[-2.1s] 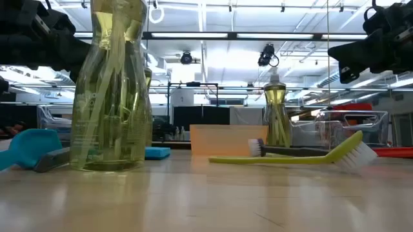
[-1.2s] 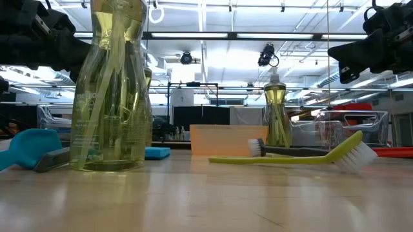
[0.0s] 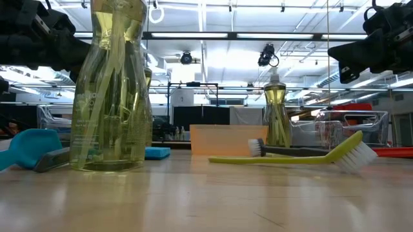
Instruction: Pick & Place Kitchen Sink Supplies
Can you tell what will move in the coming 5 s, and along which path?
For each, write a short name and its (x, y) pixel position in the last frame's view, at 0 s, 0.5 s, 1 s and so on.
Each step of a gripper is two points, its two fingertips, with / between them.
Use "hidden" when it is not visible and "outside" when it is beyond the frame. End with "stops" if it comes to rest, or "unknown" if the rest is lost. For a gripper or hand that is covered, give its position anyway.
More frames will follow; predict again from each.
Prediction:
robot's left gripper: (109, 52)/(109, 51) (109, 51)/(109, 51) (110, 37)/(110, 37) (109, 17)/(108, 17) outside outside outside outside outside outside outside
robot's right gripper: (329, 53)/(329, 54) (329, 53)/(329, 54) (329, 53)/(329, 54) (327, 27)/(326, 27) (330, 1)/(330, 1) outside outside outside outside outside outside

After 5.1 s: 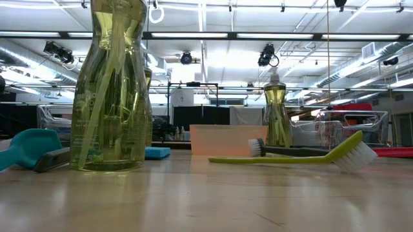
yellow dish soap bottle: (277, 111) (277, 111) (277, 111) (277, 111) (277, 111) (277, 111) (277, 111) (278, 111) (278, 110) (283, 91) (288, 72)
robot's right gripper: outside (299, 9)/(300, 11) (291, 34)/(298, 39) (283, 59)/(293, 61) (270, 65)/(281, 68) (267, 76)/(279, 78) (269, 79)/(278, 80) (272, 80)/(275, 81) (271, 79)/(274, 80) (276, 60)/(280, 62) (290, 37)/(294, 39)

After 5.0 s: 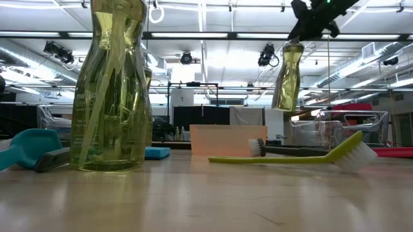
yellow dish soap bottle: (288, 72) (312, 70) (327, 77) (322, 89) (326, 97) (330, 106) (331, 111) (332, 113) (331, 115) stops
robot's right gripper: (290, 37)/(294, 39) (309, 36)/(315, 37) (321, 42)/(326, 42) (312, 56)/(318, 56) (321, 64)/(327, 64) (326, 71)/(333, 71) (326, 78)/(333, 78) (326, 79)/(333, 78) (325, 78)/(336, 77) (324, 79)/(336, 78) (320, 69)/(331, 68)

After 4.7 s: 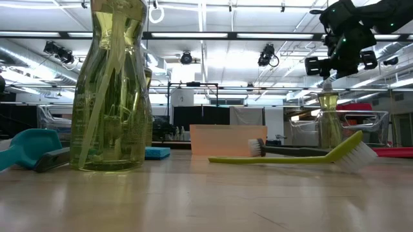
robot's right gripper: (324, 78)/(336, 77) (319, 65)/(331, 64) (302, 66)/(308, 67) (293, 53)/(293, 54) (290, 31)/(290, 31) outside outside outside outside outside outside

